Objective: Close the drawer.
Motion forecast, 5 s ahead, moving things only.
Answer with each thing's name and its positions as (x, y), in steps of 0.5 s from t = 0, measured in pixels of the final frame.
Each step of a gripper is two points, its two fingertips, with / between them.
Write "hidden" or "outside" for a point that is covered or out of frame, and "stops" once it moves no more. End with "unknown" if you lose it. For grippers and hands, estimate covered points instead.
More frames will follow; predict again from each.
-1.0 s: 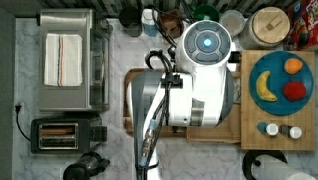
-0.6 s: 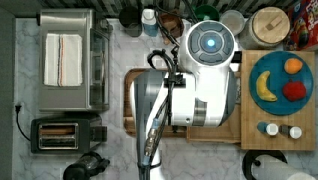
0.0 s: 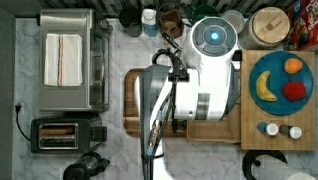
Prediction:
wooden drawer with black handle: (217, 99) (217, 99) (217, 99) (217, 99) (217, 99) (217, 99) (217, 99) (220, 99) (226, 99) (233, 99) (245, 99)
bag of potato chips: (222, 90) (222, 90) (222, 90) (222, 90) (222, 90) (222, 90) (222, 90) (225, 90) (230, 90) (235, 90) hidden
cream rectangular stick: hidden (211, 116) (211, 116) (211, 116) (211, 116) (211, 116) (211, 116) (214, 116) (220, 116) (225, 116) hidden
gripper: (197, 77)/(186, 68) (186, 82)/(161, 74) (162, 82)/(147, 78) (151, 86)/(147, 86) (158, 89)/(154, 89) (166, 94)/(162, 94) (176, 92)/(173, 93) (194, 94)/(189, 94) (202, 94)/(198, 95) (209, 93)/(206, 94) (230, 93)/(226, 94)

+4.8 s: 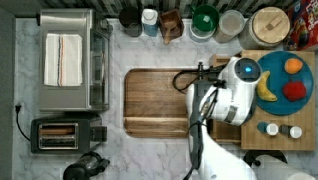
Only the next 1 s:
wooden drawer with black handle: (241, 99) (251, 99) (260, 99)
gripper: (220, 93)/(216, 94) (243, 95)/(239, 95) (246, 96)/(241, 97)

